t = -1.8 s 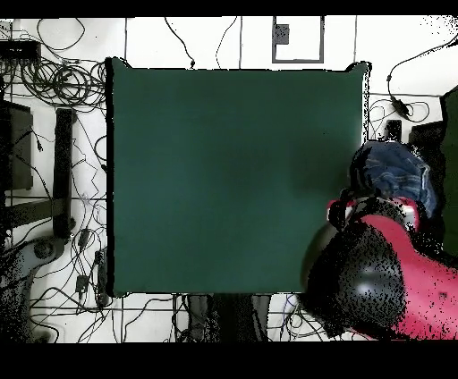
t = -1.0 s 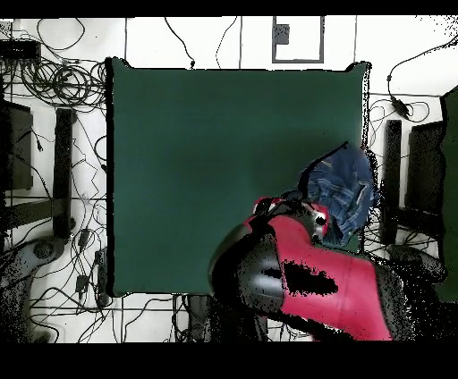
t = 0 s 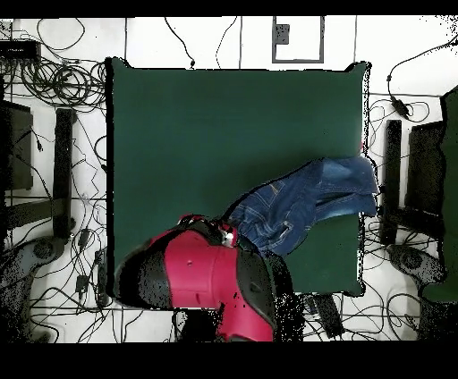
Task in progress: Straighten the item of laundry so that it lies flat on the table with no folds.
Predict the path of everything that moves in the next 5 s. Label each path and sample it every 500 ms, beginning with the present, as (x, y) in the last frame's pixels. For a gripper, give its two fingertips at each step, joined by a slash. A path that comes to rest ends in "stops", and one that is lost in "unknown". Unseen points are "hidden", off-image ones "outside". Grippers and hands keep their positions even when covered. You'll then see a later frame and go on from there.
blue jeans: (299, 205) (290, 207) (279, 207) (264, 206) (255, 206) (249, 206) (245, 207) stops
gripper: (235, 217)/(235, 217) (219, 223)/(219, 223) (203, 224)/(203, 224) (182, 220)/(182, 220) (163, 214)/(163, 214) (156, 207)/(167, 215) (164, 196)/(177, 207) (219, 175)/(232, 189) (249, 174)/(260, 188) (236, 187)/(247, 199) (227, 197)/(237, 208)

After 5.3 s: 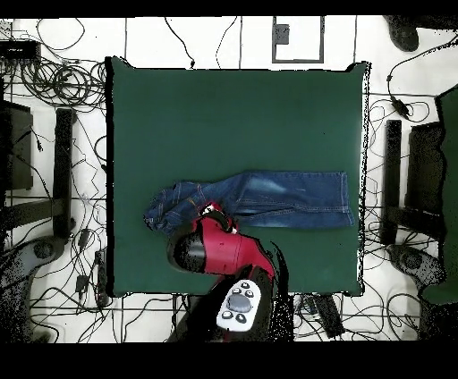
blue jeans: (245, 207) (245, 207) (245, 207) (245, 207) (245, 205) (245, 200) (244, 193) (241, 183) (238, 174) (235, 166) (232, 162)
gripper: (224, 205)/(234, 215) (226, 209)/(235, 219) (230, 212)/(230, 212) (228, 212)/(228, 212) (221, 205)/(221, 205) (218, 185)/(218, 185) (214, 151)/(214, 151) (215, 132)/(215, 132) (213, 118)/(213, 118) (206, 101)/(206, 101) (200, 98)/(200, 99)

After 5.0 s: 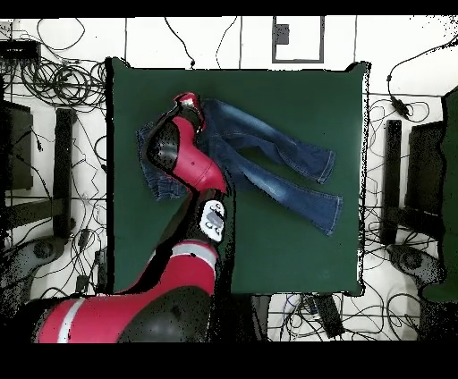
gripper: (201, 96)/(201, 96) (174, 114)/(180, 127) (177, 139)/(184, 154) (249, 141)/(252, 157) (233, 148)/(238, 162) (205, 150)/(210, 164) (197, 156)/(202, 169) (189, 163)/(194, 176) (185, 169)/(190, 181) (183, 178)/(183, 178) (184, 180)/(184, 180)

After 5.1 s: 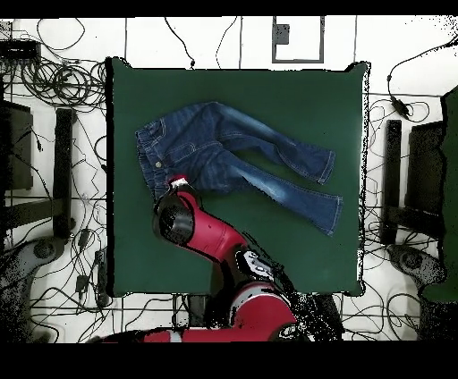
blue jeans: (231, 164) (231, 166) (230, 168) (228, 169) (225, 173) (222, 176) stops
gripper: (186, 184)/(186, 184) (186, 191)/(186, 191) (182, 192)/(182, 192) (176, 195)/(176, 195) (165, 199)/(165, 199) (156, 202)/(156, 202) (156, 199)/(159, 211) (190, 210)/(194, 223) (243, 205)/(247, 220) (264, 199)/(266, 213) (274, 186)/(277, 200)

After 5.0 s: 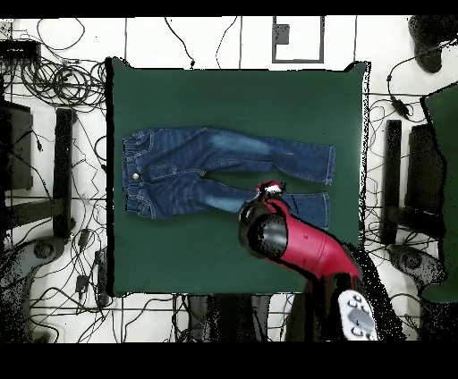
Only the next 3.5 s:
gripper: (274, 186)/(277, 200) (302, 178)/(305, 192) (332, 172)/(335, 186) (339, 162)/(341, 175) (323, 160)/(326, 173) (310, 166)/(314, 178) (311, 165)/(315, 177) (314, 172)/(314, 172)

